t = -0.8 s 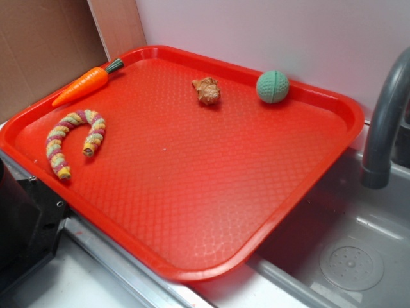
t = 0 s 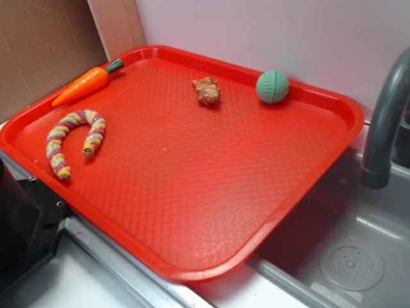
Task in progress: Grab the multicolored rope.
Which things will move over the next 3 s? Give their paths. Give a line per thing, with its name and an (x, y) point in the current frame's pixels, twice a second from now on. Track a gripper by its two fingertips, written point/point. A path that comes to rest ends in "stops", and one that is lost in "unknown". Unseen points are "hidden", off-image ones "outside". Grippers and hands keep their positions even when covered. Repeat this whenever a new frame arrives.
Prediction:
robot's right gripper: outside (28, 14)/(58, 18) (47, 70)/(92, 65) (57, 106)/(102, 102) (73, 133)/(115, 130) (94, 143)/(137, 143) (107, 144)/(133, 143)

